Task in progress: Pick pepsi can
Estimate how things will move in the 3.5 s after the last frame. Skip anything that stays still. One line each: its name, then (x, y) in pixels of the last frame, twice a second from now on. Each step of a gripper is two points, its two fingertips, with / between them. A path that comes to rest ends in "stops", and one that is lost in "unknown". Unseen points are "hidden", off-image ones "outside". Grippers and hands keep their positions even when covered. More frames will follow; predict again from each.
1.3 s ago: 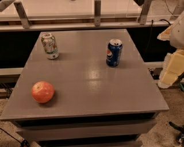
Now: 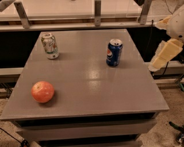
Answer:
blue Pepsi can: (114, 53) (114, 53) (114, 53) (114, 53) (114, 53) (114, 54) (114, 51) (114, 47)
robot gripper: (156, 26)/(151, 69) (145, 26)/(142, 64) (134, 26)/(132, 59) (124, 27)/(124, 57) (117, 32)/(117, 60) (111, 40)/(111, 58) (109, 39)/(109, 54) (110, 35)/(109, 50)

